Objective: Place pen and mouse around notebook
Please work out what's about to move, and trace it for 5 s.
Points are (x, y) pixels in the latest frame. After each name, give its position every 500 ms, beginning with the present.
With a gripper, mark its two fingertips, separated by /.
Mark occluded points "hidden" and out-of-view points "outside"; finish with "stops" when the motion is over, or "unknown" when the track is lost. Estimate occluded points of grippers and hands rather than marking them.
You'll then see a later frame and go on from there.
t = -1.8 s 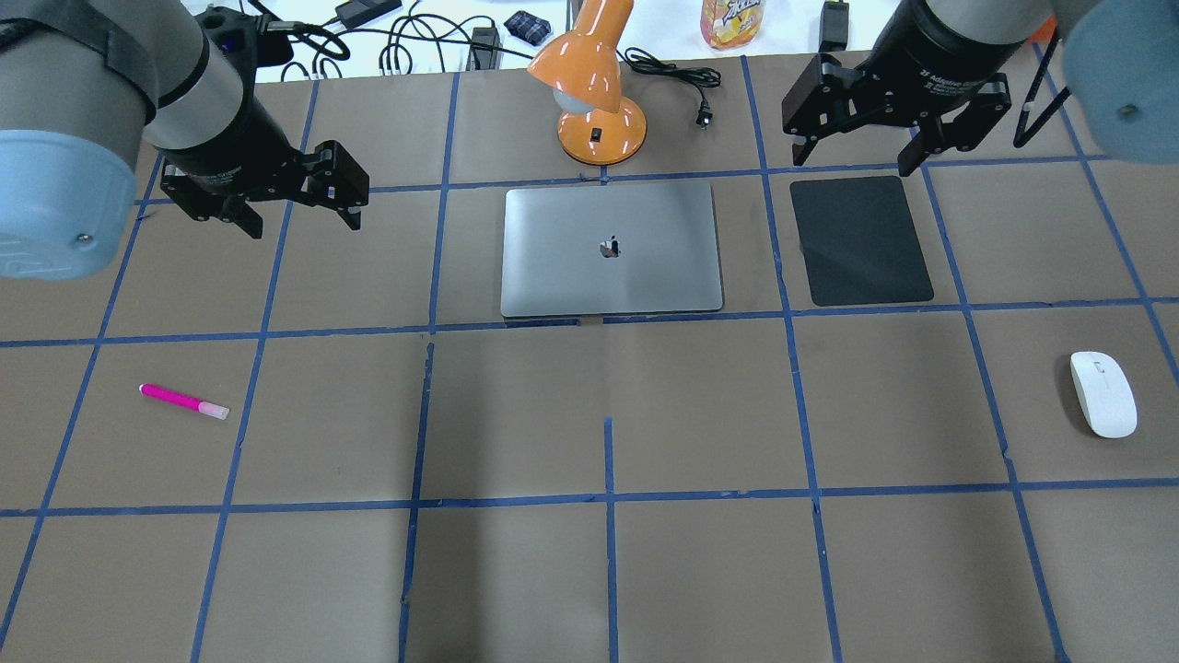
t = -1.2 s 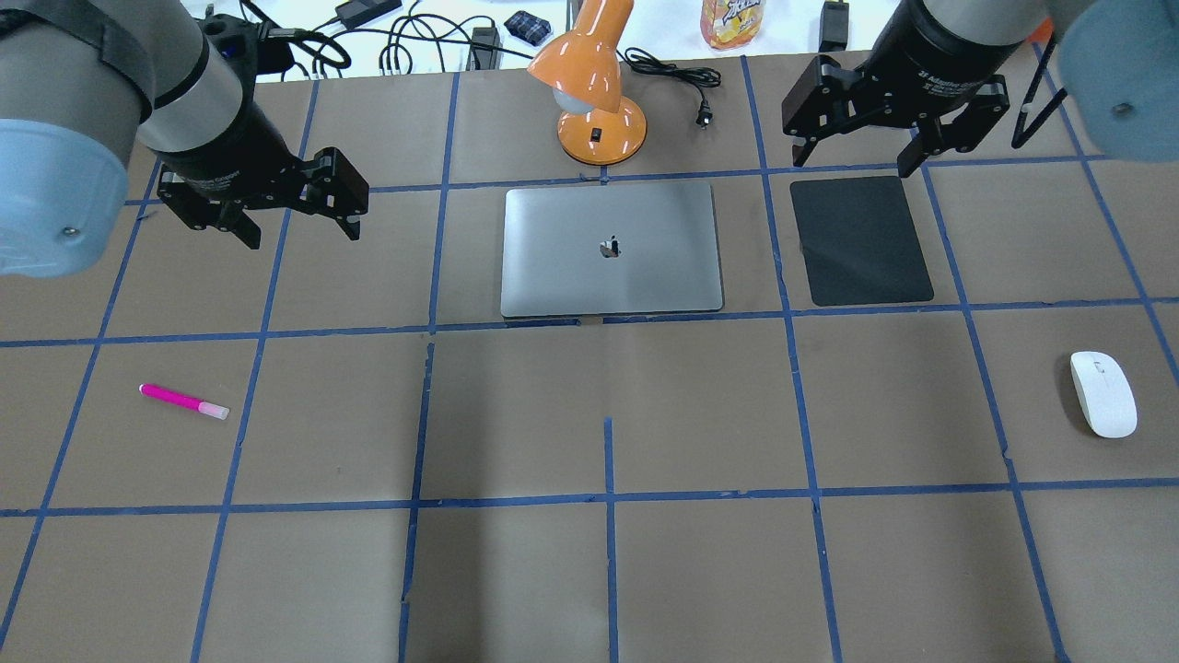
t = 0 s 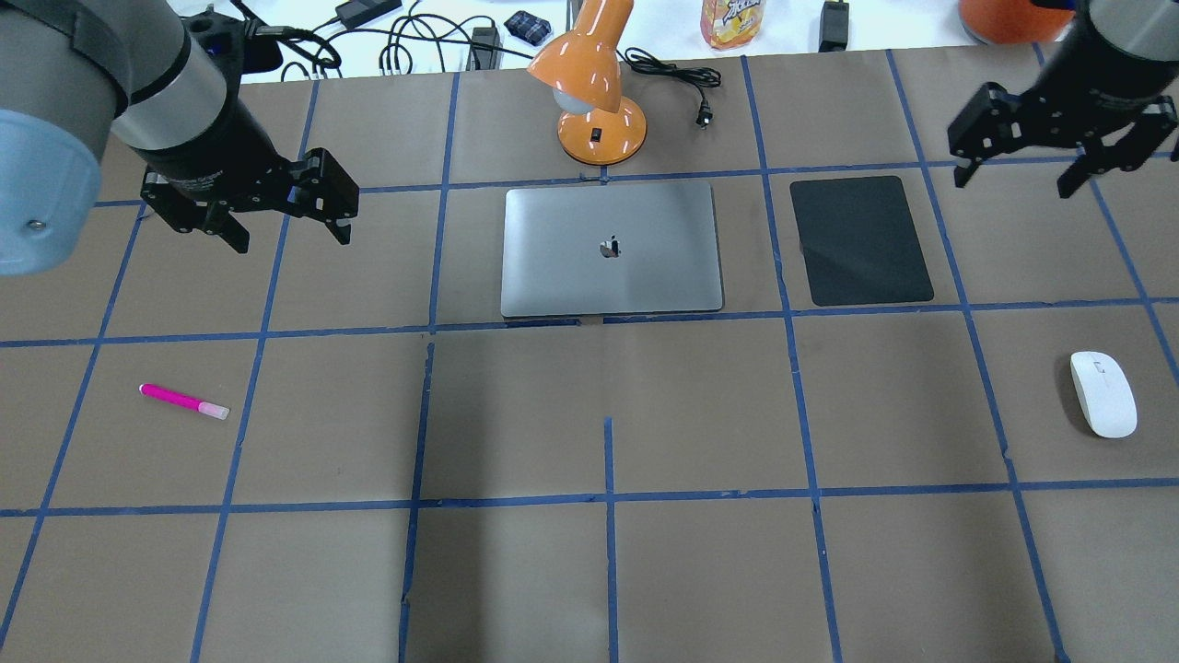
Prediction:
white computer mouse: (1103, 394) (1103, 394) (1103, 394) (1105, 391) (1108, 386) (1110, 378) (1074, 304) (957, 214) (888, 200) (876, 217) (864, 233)
robot's left gripper: (252, 246)/(345, 237) (253, 252)/(345, 237) (271, 262)/(360, 244) (203, 290)/(288, 278) (124, 343)/(202, 333) (51, 372)/(127, 354) (45, 394)/(117, 367) (80, 416)/(144, 379) (113, 406)/(167, 360) (132, 398)/(183, 352) (135, 407)/(183, 366)
robot's right gripper: (1010, 211)/(1103, 217) (1096, 314)/outside (1094, 378)/(1169, 376) (1079, 392)/(1148, 391) (1076, 398)/(1127, 398) (1085, 382)/(1132, 381) (1045, 286)/(1093, 281) (915, 204)/(958, 199) (855, 213)/(895, 211) (846, 235)/(886, 233) (840, 231)/(901, 229)

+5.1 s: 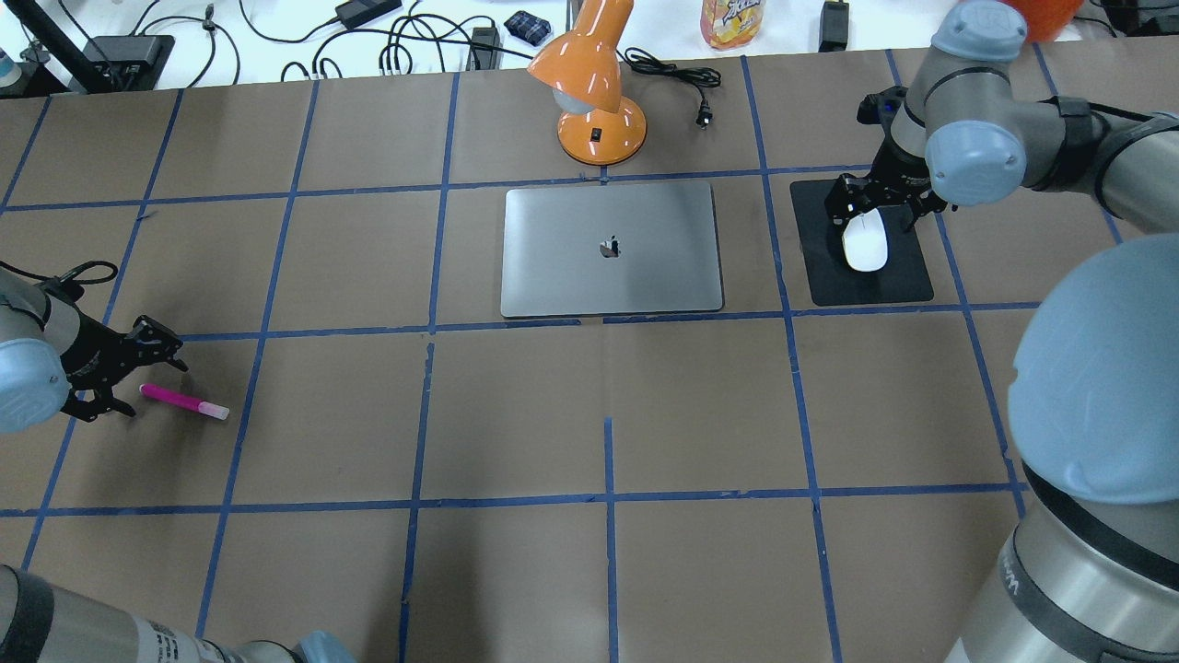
pink pen: (184, 402) (184, 402) (184, 402) (184, 402) (184, 402) (174, 407) (171, 402) (248, 391) (374, 390) (474, 379) (545, 363)
robot's left gripper: (135, 408)/(183, 367) (147, 407)/(195, 366) (150, 404)/(198, 365) (155, 407)/(199, 372) (166, 411)/(191, 390) (167, 405)/(177, 396) (163, 392)/(175, 383) (239, 380)/(252, 372) (359, 384)/(370, 374) (457, 380)/(463, 367) (530, 363)/(534, 351)
robot's right gripper: (842, 230)/(903, 228) (850, 210)/(924, 198) (841, 195)/(931, 185) (872, 175)/(974, 164) (886, 164)/(992, 153) stops

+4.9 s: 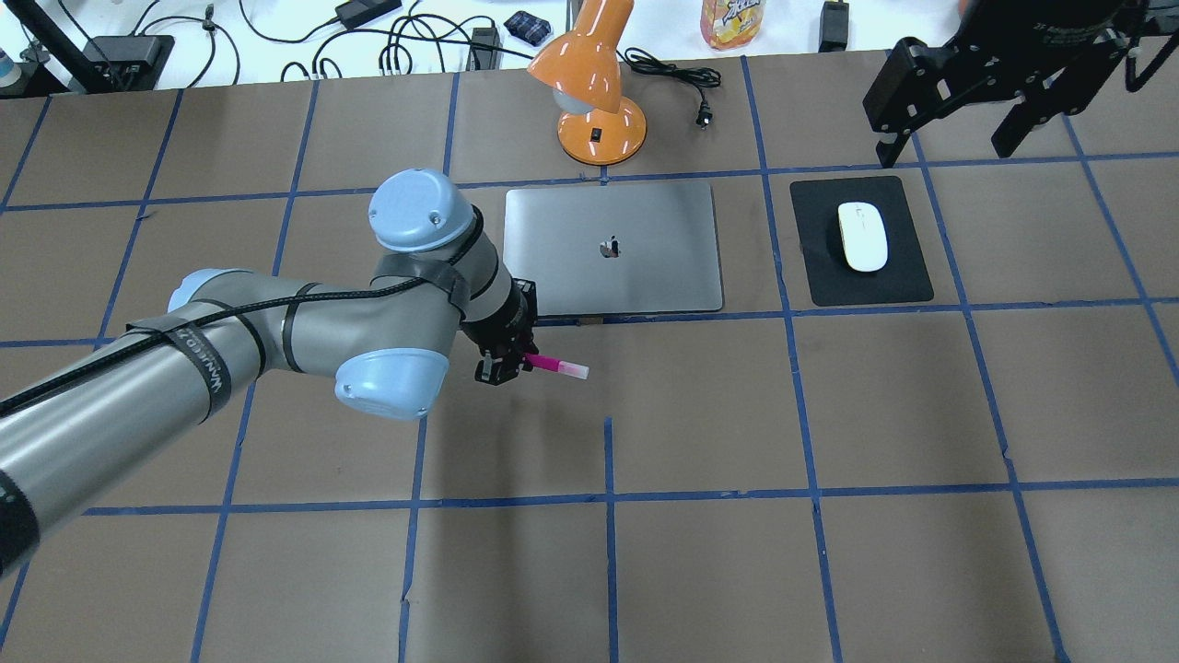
pink pen: (542, 363) (577, 361) (584, 364) (587, 368) (591, 373) (594, 378) stops
robot's left gripper: (524, 365)/(528, 353) (567, 364)/(570, 352) (574, 370)/(576, 358) (577, 373)/(579, 361) (581, 380)/(582, 368) (585, 388)/(586, 371) (589, 400)/(592, 380) (560, 390)/(576, 331) (441, 345)/(489, 290) (300, 322)/(371, 282) (222, 276)/(309, 251)

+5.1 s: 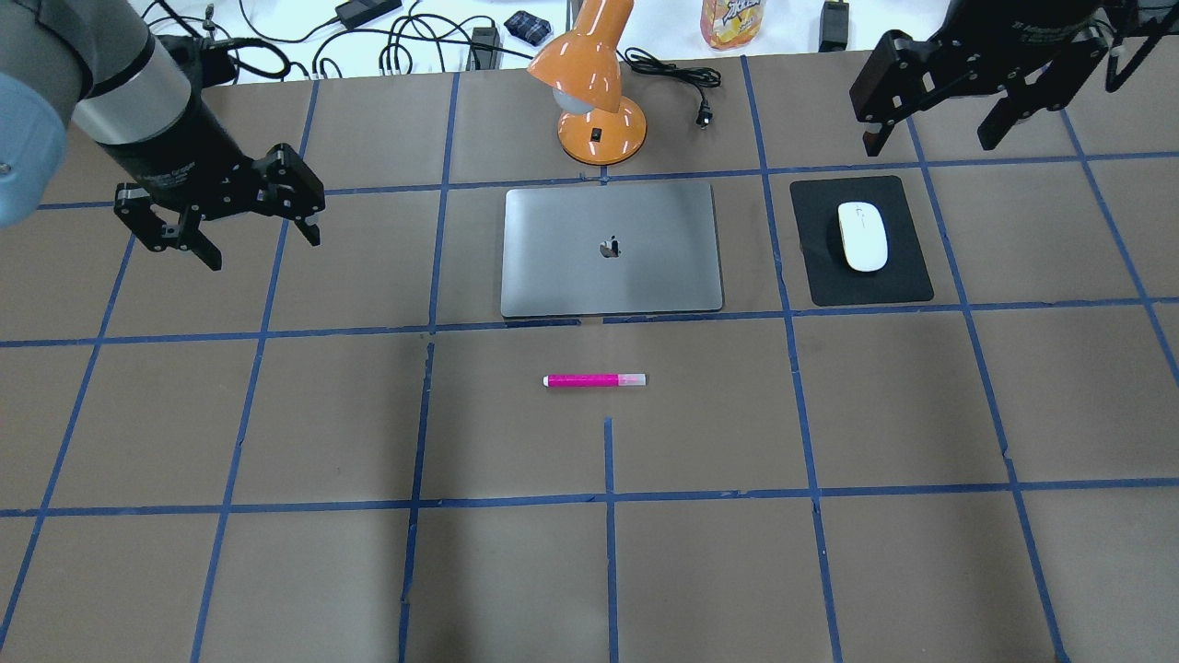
robot's left gripper: (224, 261)/(314, 239) (244, 212)/(340, 200) (240, 199)/(337, 187) (244, 194)/(341, 186) (256, 197)/(351, 185) (259, 199)/(353, 187) stops
robot's right gripper: (872, 147)/(979, 141) (855, 134)/(959, 130) (846, 137)/(951, 134) stops

